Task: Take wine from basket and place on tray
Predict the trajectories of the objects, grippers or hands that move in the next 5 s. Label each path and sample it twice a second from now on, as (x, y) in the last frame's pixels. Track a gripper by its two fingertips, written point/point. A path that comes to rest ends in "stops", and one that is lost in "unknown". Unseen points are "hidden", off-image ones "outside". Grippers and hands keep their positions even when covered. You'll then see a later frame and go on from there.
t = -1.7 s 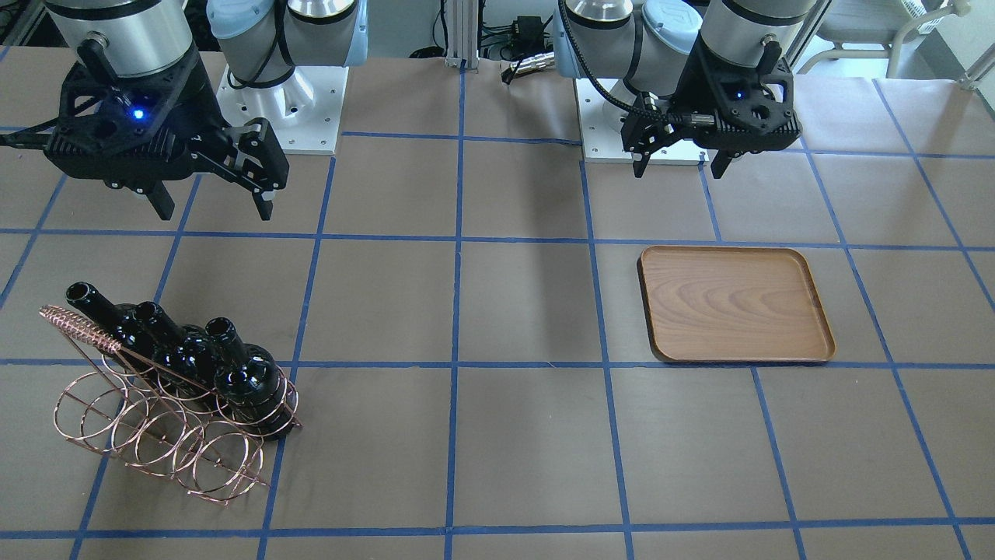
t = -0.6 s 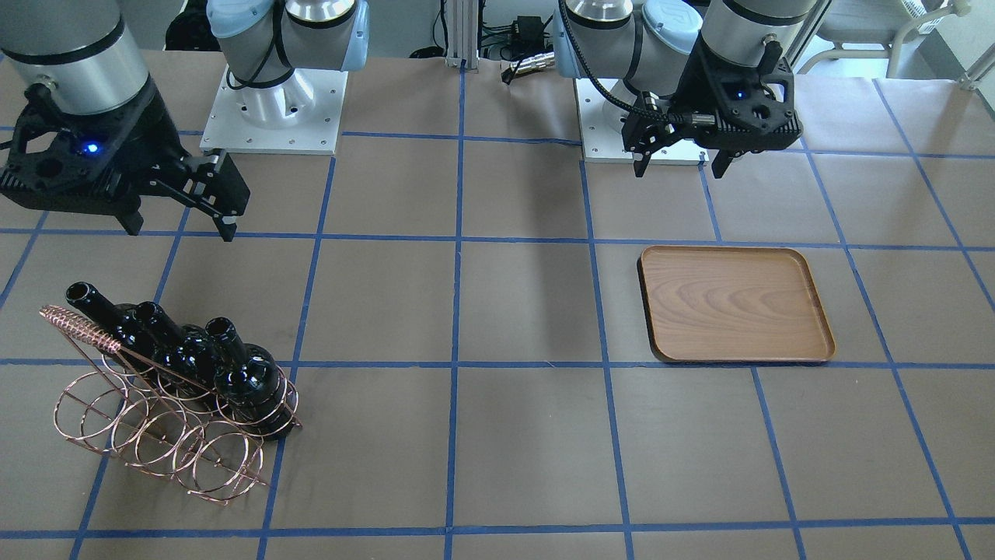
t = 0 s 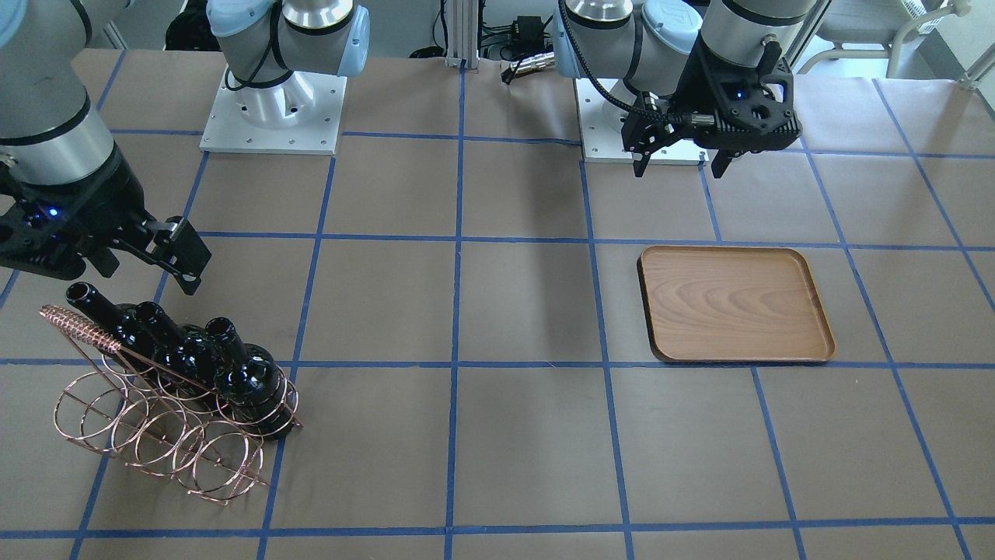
dark wine bottle: (191, 358) (191, 358) (191, 358) (191, 358) (191, 358) (191, 358) (195, 353) (230, 304) (265, 255) (341, 258) (424, 271)
robot's left gripper: (714, 166)/(642, 168) (714, 166)/(641, 168) (714, 166)/(641, 168) (714, 166)/(642, 168) (722, 165)/(649, 169) (724, 165)/(651, 169) (725, 169)/(651, 172) (733, 175)/(659, 178) (736, 176)/(662, 179) (747, 175)/(672, 179) (768, 177)/(693, 184)
robot's right gripper: (217, 290)/(147, 276) (212, 308)/(147, 292) (214, 332)/(155, 318) (217, 341)/(167, 329) (215, 340)/(174, 330) (216, 334)/(182, 327) (209, 333)/(186, 330) (176, 299)/(150, 295) (234, 228)/(208, 222) (433, 223)/(410, 215) (530, 236)/(509, 229)

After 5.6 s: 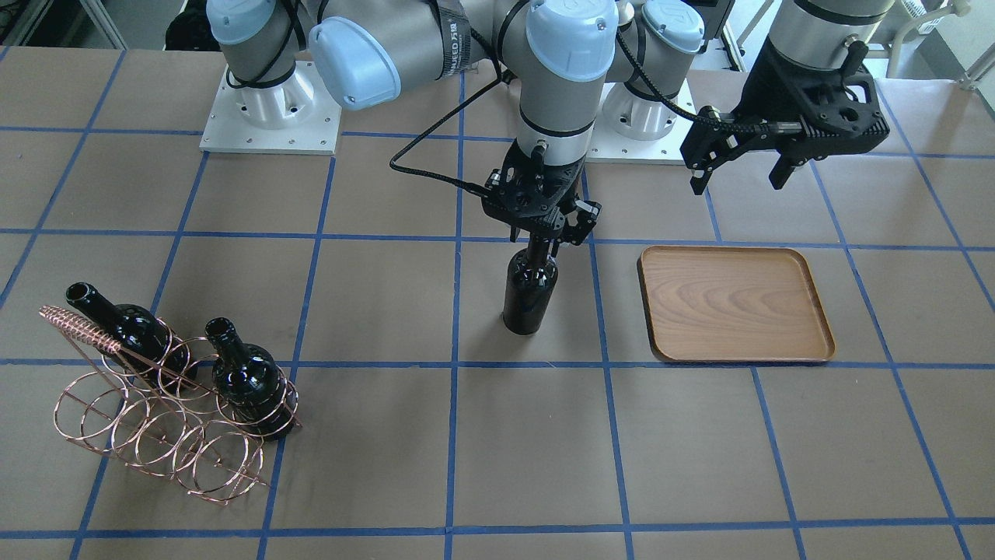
robot's left gripper: (773, 178)/(699, 186) (764, 171)/(691, 179) (718, 176)/(646, 180) (654, 195)/(582, 191) (599, 231)/(531, 222) (578, 246)/(517, 236) (572, 252)/(524, 243) (569, 254)/(526, 247) (548, 250)/(545, 249) (549, 250)/(544, 250) (569, 252)/(525, 245)
robot's right gripper: (554, 240)/(522, 228) (516, 253)/(449, 239) (355, 243)/(280, 240) (283, 247)/(205, 239) stops

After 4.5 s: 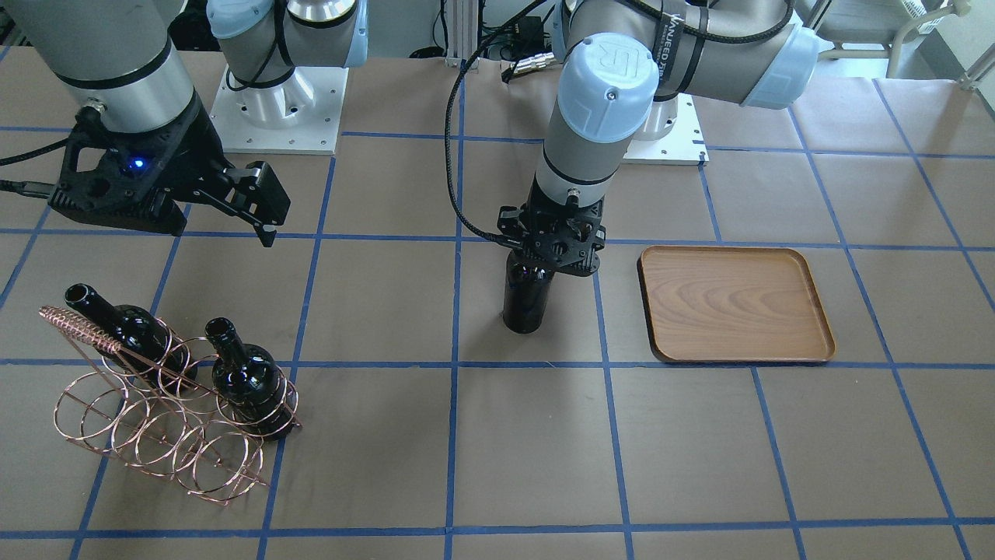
dark wine bottle: (529, 286) (529, 286) (529, 286) (529, 286) (533, 286) (578, 282) (631, 280) (698, 280) (765, 280) stops
robot's left gripper: (549, 250)/(544, 250) (569, 252)/(525, 245) (576, 251)/(518, 241) (566, 247)/(527, 240) (559, 241)/(538, 238) (578, 239)/(556, 236) (680, 231)/(656, 228) (801, 225)/(776, 222) (829, 229)/(805, 228) (822, 233)/(799, 231) (823, 232)/(796, 230)

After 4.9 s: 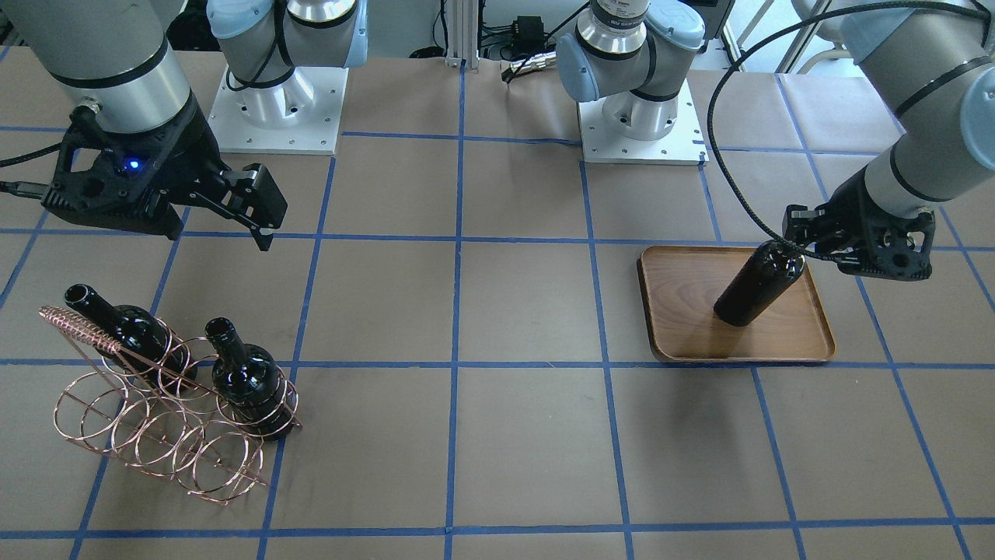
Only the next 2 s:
robot's left gripper: (822, 233)/(796, 230) (863, 214)/(795, 211) (837, 189)/(760, 189) (752, 180)/(675, 179) (737, 176)/(661, 175)

